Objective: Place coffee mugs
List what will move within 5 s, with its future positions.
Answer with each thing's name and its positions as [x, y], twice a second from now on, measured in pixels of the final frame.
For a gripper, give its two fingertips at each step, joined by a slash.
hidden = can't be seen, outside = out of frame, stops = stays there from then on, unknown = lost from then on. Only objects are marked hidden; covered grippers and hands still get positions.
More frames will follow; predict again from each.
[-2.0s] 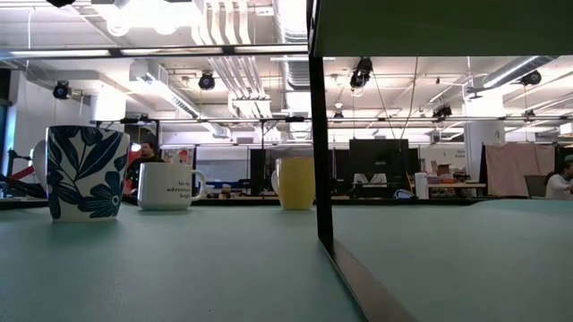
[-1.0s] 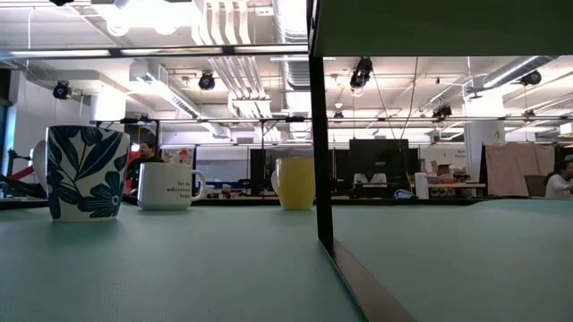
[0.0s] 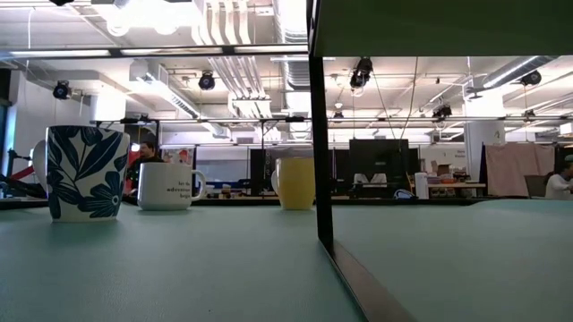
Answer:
white mug with lettering: [167, 186] [167, 186] [167, 186] [167, 186] [167, 186] [163, 186] [159, 185] [205, 129] [261, 62] [310, 27] hidden
robot's left gripper: outside [135, 20]/[138, 7] [154, 74]/[161, 67] [190, 108]/[197, 107] [176, 143]/[182, 143] [171, 170]/[177, 171] [173, 178]/[173, 178] [208, 129]/[208, 129] [257, 27]/[258, 27] outside outside
robot's right gripper: outside outside outside outside outside [393, 3]/[400, 11] [389, 12]/[395, 18] [394, 14]/[397, 18] outside/[405, 6] outside [462, 18]/[455, 27]

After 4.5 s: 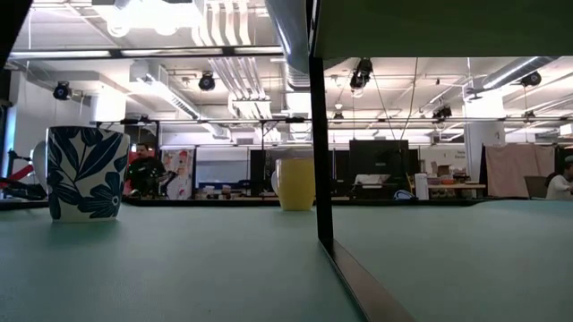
robot's right gripper: outside [462, 18]/[455, 27] outside outside outside outside outside outside outside outside outside

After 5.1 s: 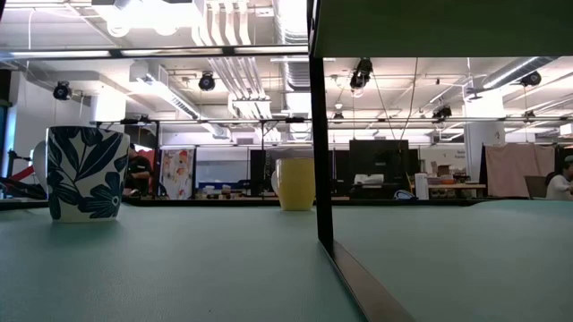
robot's right gripper: outside outside outside outside outside outside outside outside outside outside [398, 14]/[398, 25]

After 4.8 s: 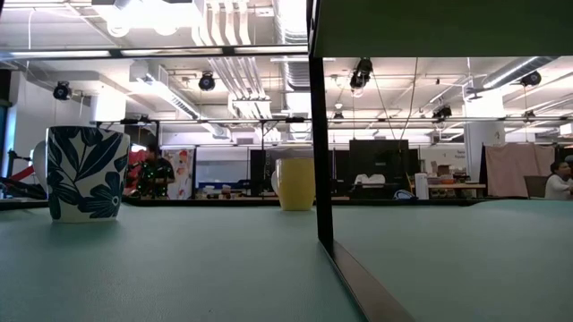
yellow mug: [295, 183] [295, 183] [295, 183] [295, 183] [295, 183] [295, 183] [295, 183] [301, 182] [309, 180] [320, 157] [341, 106]
robot's left gripper: outside outside [173, 40]/[175, 38] [172, 43]/[174, 42] [159, 42]/[161, 42] [145, 32]/[147, 32] [142, 30]/[145, 29] [142, 30]/[145, 29] [143, 30]/[145, 29] [142, 30]/[145, 29] [133, 40]/[136, 39]
robot's right gripper: outside [383, 40]/[383, 49] [322, 84]/[326, 90] [303, 133]/[306, 134] [289, 141]/[292, 143] [286, 141]/[289, 142] [294, 160]/[297, 159] [301, 169]/[303, 168] [300, 168]/[300, 168] [307, 143]/[307, 143] [322, 86]/[322, 86]

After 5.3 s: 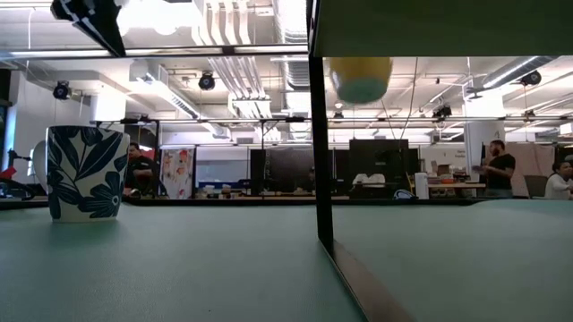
robot's left gripper: [120, 57]/[123, 56] [128, 43]/[131, 40] [151, 39]/[155, 36] [156, 40]/[160, 37] stops
robot's right gripper: [345, 23]/[345, 24] outside outside outside outside outside outside outside outside outside outside

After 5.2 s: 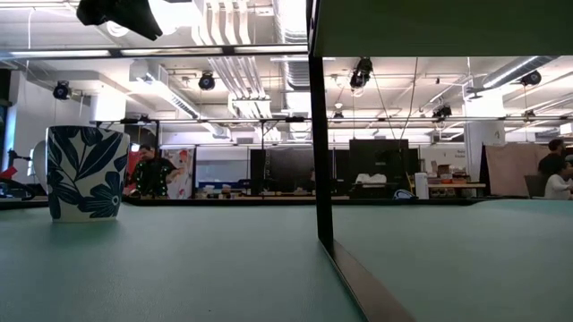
robot's left gripper: [156, 40]/[160, 37] [155, 40]/[158, 37] [154, 39]/[157, 35] [154, 39]/[157, 35] [154, 39]/[157, 35] [154, 39]/[157, 35] [154, 39]/[157, 36] [154, 39]/[157, 36] [152, 40]/[155, 37] [152, 40]/[155, 37] [147, 48]/[151, 44]

